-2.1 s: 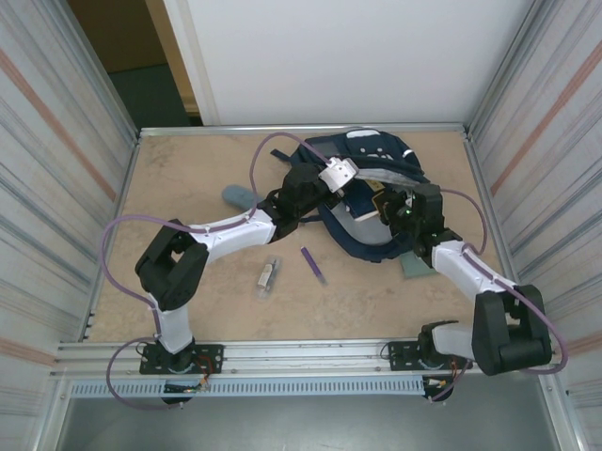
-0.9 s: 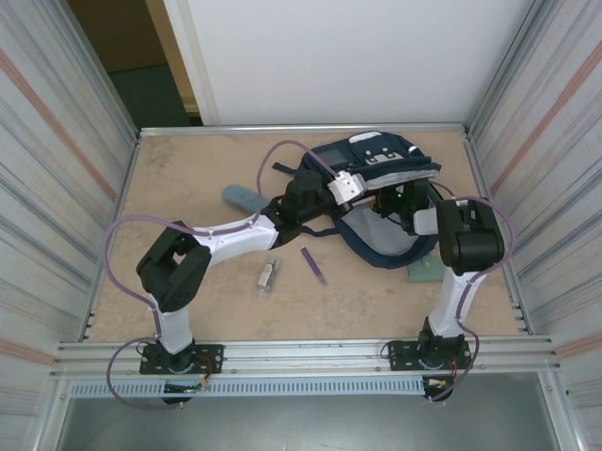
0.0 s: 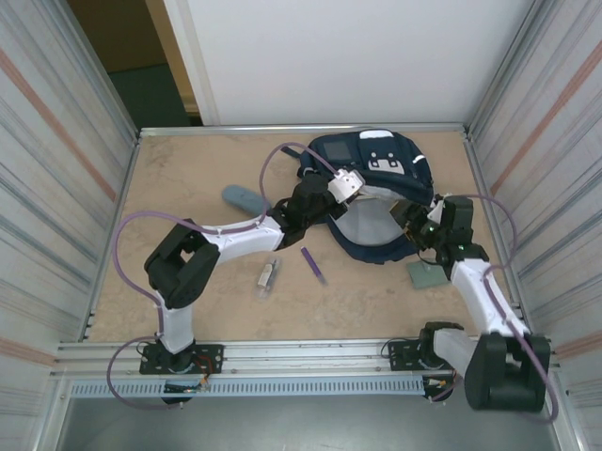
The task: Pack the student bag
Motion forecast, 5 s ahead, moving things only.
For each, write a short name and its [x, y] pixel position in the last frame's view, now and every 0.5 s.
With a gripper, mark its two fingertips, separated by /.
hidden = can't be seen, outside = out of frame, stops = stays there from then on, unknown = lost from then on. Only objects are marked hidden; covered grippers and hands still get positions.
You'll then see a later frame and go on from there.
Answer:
navy backpack: [369, 193] [369, 193] [370, 193] [363, 189] [356, 185] [352, 182] [353, 182] [356, 183] stops
left gripper: [351, 202]/[348, 206] [339, 196]/[336, 204] [328, 190]/[325, 203] [324, 195]/[321, 205] [323, 202]/[320, 209] [319, 204]/[317, 208] [313, 197]/[311, 201] [312, 200]/[309, 204] [311, 203]/[309, 207] [311, 202]/[308, 206] [309, 196]/[306, 200]
right gripper: [399, 202]/[390, 213] [396, 214]/[389, 225] [393, 225]/[387, 237] [393, 220]/[388, 230] [394, 212]/[391, 219] [376, 214]/[375, 221] [331, 232]/[331, 244] [314, 230]/[314, 240] [317, 231]/[319, 238] [325, 234]/[327, 240] [354, 242]/[354, 248]

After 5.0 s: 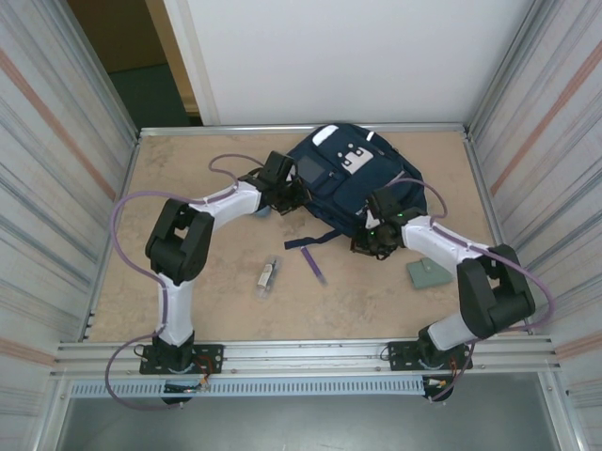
left gripper: [309, 196]/[306, 200] [311, 183]/[309, 188] [338, 220]/[336, 232] [327, 204]/[325, 214] [316, 188]/[315, 197] [326, 198]/[326, 210] [332, 216]/[331, 224] [321, 216]/[318, 220] [309, 204]/[306, 211] [332, 211]/[331, 225] [327, 227]/[324, 231]
right gripper: [354, 242]/[354, 248] [368, 244]/[367, 251] [355, 247]/[355, 256] [366, 244]/[365, 252] [377, 242]/[376, 249] [365, 241]/[364, 249] [351, 241]/[350, 249] [364, 241]/[363, 248] [369, 244]/[368, 251] [355, 246]/[354, 254] [357, 245]/[356, 253]

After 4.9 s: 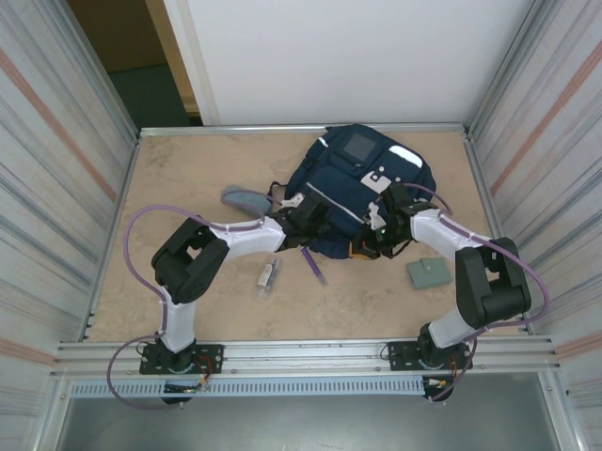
left gripper: [330, 228]/[327, 232] [317, 224]/[315, 228] [315, 221]/[313, 226] [316, 215]/[314, 226] [318, 203]/[318, 217] [326, 188]/[326, 203] [327, 189]/[325, 201] [319, 197]/[316, 203] [313, 195]/[310, 199] [313, 184]/[310, 188] [313, 186]/[310, 189]
right gripper: [352, 245]/[351, 254] [376, 242]/[375, 249] [387, 233]/[386, 240] [398, 225]/[396, 232] [415, 208]/[411, 220] [430, 195]/[422, 209] [415, 199]/[408, 212] [401, 201]/[395, 215] [389, 191]/[384, 206] [395, 200]/[393, 206] [393, 204]/[392, 210]

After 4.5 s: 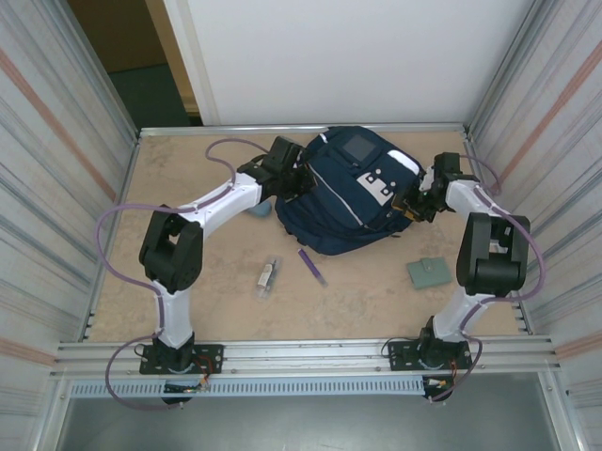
navy backpack: [350, 192] [350, 192] [349, 192] [349, 193] [349, 193] [349, 193] [350, 195] [353, 200] [357, 202] [362, 207] [367, 208]
left gripper: [313, 184]/[310, 188] [313, 186]/[310, 189] [312, 187]/[309, 191] [311, 189]/[309, 193] [312, 189]/[309, 193] [312, 189]/[309, 193] [313, 189]/[310, 193] [312, 193]/[309, 196] [314, 197]/[311, 201] [321, 210]/[318, 214] [326, 212]/[323, 216]
right gripper: [395, 200]/[393, 206] [393, 204]/[392, 210] [391, 208]/[390, 214] [388, 211]/[388, 218] [387, 195]/[386, 204] [388, 201]/[388, 209] [387, 210]/[387, 217] [375, 219]/[375, 225] [360, 224]/[362, 232] [362, 229]/[364, 236] [366, 233]/[367, 241]

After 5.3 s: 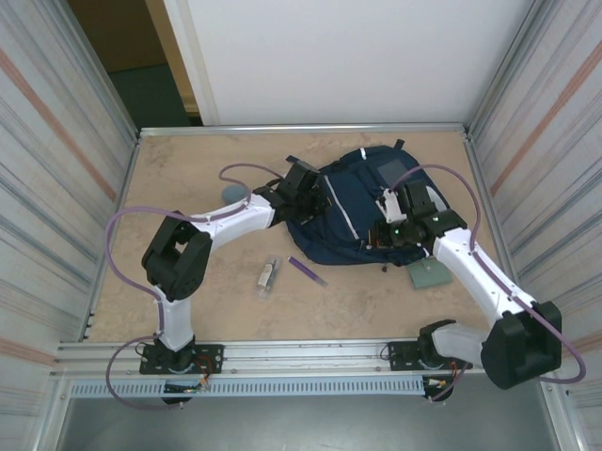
navy backpack: [369, 207] [371, 206] [374, 205] [376, 205] [377, 205] [377, 205] [379, 203] [380, 202] [380, 201] [376, 201] [371, 202]
left gripper: [327, 205]/[325, 209] [330, 203]/[327, 207] [337, 207]/[335, 215] [344, 210]/[342, 224] [345, 225]/[343, 236] [343, 241]/[341, 247] [345, 238]/[342, 246] [346, 235]/[343, 245] [347, 233]/[343, 244] [347, 236]/[344, 245] [348, 240]/[345, 246]
right gripper: [370, 236]/[370, 244] [343, 240]/[345, 251] [350, 235]/[351, 247] [359, 228]/[360, 242] [357, 233]/[358, 244] [353, 240]/[354, 247] [357, 235]/[357, 243] [360, 231]/[359, 238] [363, 226]/[361, 233] [362, 221]/[360, 229] [361, 216]/[358, 225]

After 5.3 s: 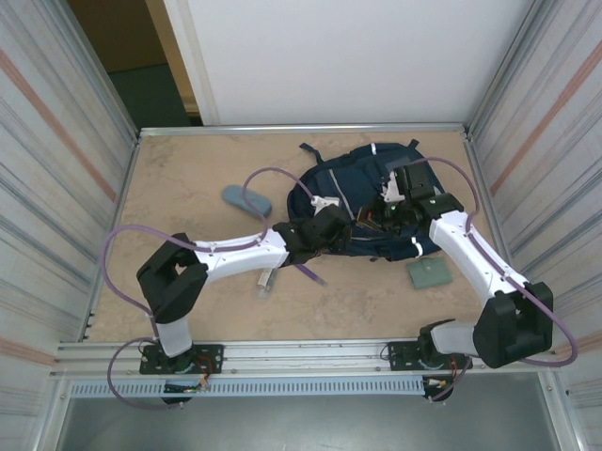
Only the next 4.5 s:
left gripper: [348, 242]/[345, 247] [344, 243]/[341, 248] [336, 239]/[334, 249] [328, 236]/[326, 249] [323, 239]/[321, 251] [328, 237]/[325, 249] [350, 226]/[346, 241] [356, 234]/[352, 243] [343, 238]/[340, 243] [333, 239]/[329, 245]
right gripper: [360, 212]/[357, 222] [357, 208]/[354, 216] [345, 221]/[347, 230] [334, 234]/[340, 244] [333, 238]/[338, 244] [339, 230]/[343, 236] [354, 207]/[358, 216] [352, 207]/[357, 217] [349, 210]/[355, 221] [343, 218]/[349, 227]

